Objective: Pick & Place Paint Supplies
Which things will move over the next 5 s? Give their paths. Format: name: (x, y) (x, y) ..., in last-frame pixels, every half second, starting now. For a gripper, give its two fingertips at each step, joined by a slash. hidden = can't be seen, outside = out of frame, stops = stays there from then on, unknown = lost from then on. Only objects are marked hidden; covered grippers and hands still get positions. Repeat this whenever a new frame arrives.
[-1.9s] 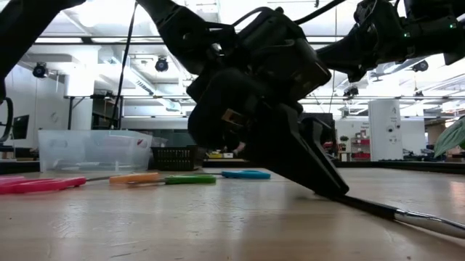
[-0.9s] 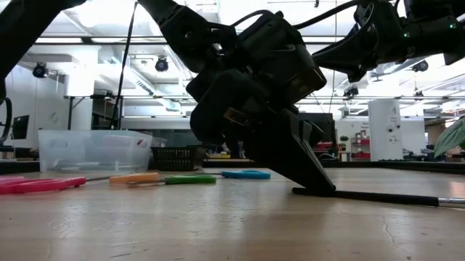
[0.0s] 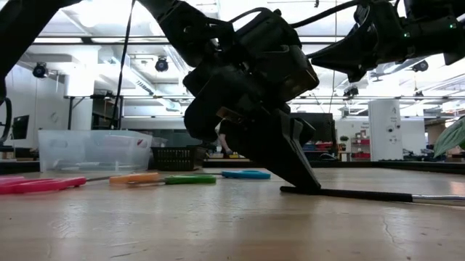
black paintbrush with silver ferrule: (385, 196) (378, 188) (323, 187) (265, 184) (226, 182) (217, 181) stops
green-handled scissors: (177, 180) (177, 180) (177, 180) (176, 180) (171, 179) (166, 179) stops
robot's left gripper: (311, 190)/(311, 190) (311, 178)/(311, 178) (275, 188)/(275, 188) (217, 186)/(217, 186) (178, 188)/(178, 188) (191, 182)/(191, 182) (186, 184)/(186, 184) (185, 185)/(183, 184) (233, 148)/(233, 147) (265, 159)/(266, 160) (250, 175)/(251, 177)

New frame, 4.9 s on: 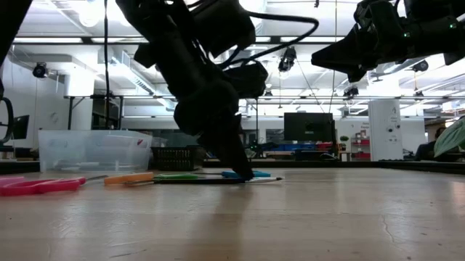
black paintbrush with silver ferrule: (218, 181) (218, 181) (217, 181) (217, 180) (222, 173) (203, 138) (153, 96) (112, 107) (96, 120) (96, 127) (95, 155)
robot's left gripper: (250, 174)/(251, 176) (243, 182)/(243, 184) (240, 183)/(240, 186) (240, 185)/(240, 185) (246, 177)/(246, 177) (244, 143)/(244, 143) (173, 100)/(173, 100) (127, 108)/(127, 108) (110, 131)/(110, 131) (111, 134)/(111, 134) (112, 134)/(109, 137)

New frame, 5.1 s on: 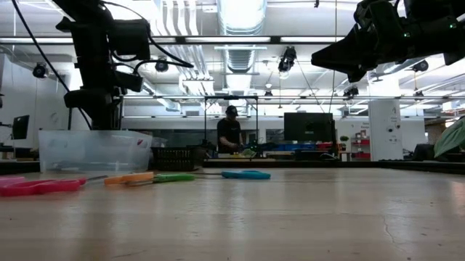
robot's left gripper: (112, 134)/(109, 137) (142, 106)/(142, 106) (179, 45)/(178, 41) (151, 14)/(147, 8) (145, 17)/(141, 13) (145, 19)/(141, 14) (145, 20)/(141, 14) stops
robot's right gripper: (311, 58)/(311, 61) (311, 58)/(311, 61) (311, 58)/(311, 61) (311, 58)/(311, 61) (311, 58)/(311, 61) (311, 58)/(311, 61) (311, 57)/(311, 60) (319, 20)/(314, 25) (330, 8)/(321, 16) (366, 52)/(350, 59) (427, 81)/(398, 94)

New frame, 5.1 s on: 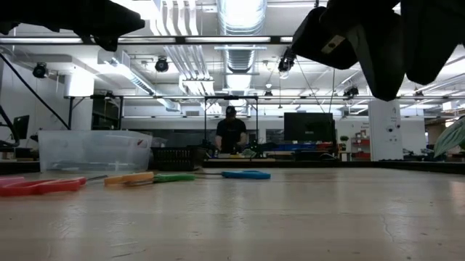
black paintbrush with yellow bristles: hidden hidden hidden hidden hidden hidden hidden (385, 249) (378, 235) (335, 178) (233, 102)
robot's left gripper: (145, 23)/(141, 17) (145, 21)/(141, 15) (145, 23)/(141, 17) (143, 34)/(138, 29) stops
robot's right gripper: (427, 80)/(399, 93) (436, 71)/(406, 87) outside/(437, 72) outside outside outside outside outside outside outside (254, 98)/(254, 98)

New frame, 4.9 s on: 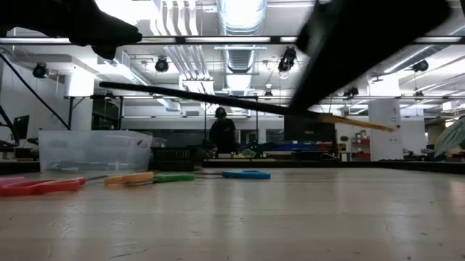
black paintbrush with yellow bristles: (248, 106) (170, 85) (171, 102) (183, 123) (194, 143) (208, 160) (215, 167) (217, 173) stops
robot's right gripper: (292, 109)/(292, 109) (181, 77)/(181, 77) (190, 104)/(190, 104) (204, 125)/(204, 125) (210, 142)/(210, 142) (228, 162)/(228, 162) (228, 166)/(228, 166) (233, 173)/(233, 173) (231, 173)/(232, 172) (229, 173)/(232, 171) (224, 138)/(227, 138)

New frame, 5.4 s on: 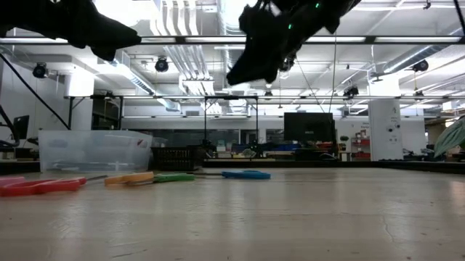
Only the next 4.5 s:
robot's left gripper: (141, 40)/(136, 35) (141, 41)/(136, 36) (141, 41)/(136, 36) (141, 41)/(136, 36) (138, 48)/(134, 43) (151, 37)/(147, 33) (178, 83)/(177, 82) (203, 125)/(202, 124) (208, 140)/(205, 140) (212, 170)/(209, 173)
robot's right gripper: (228, 76)/(230, 81) (270, 8)/(268, 18) (326, 0)/(319, 13) (348, 3)/(340, 15) (345, 12)/(337, 24) (342, 21)/(334, 33) (339, 30)/(332, 41) (336, 40)/(329, 50) (335, 49)/(328, 58) (334, 55)/(328, 64)

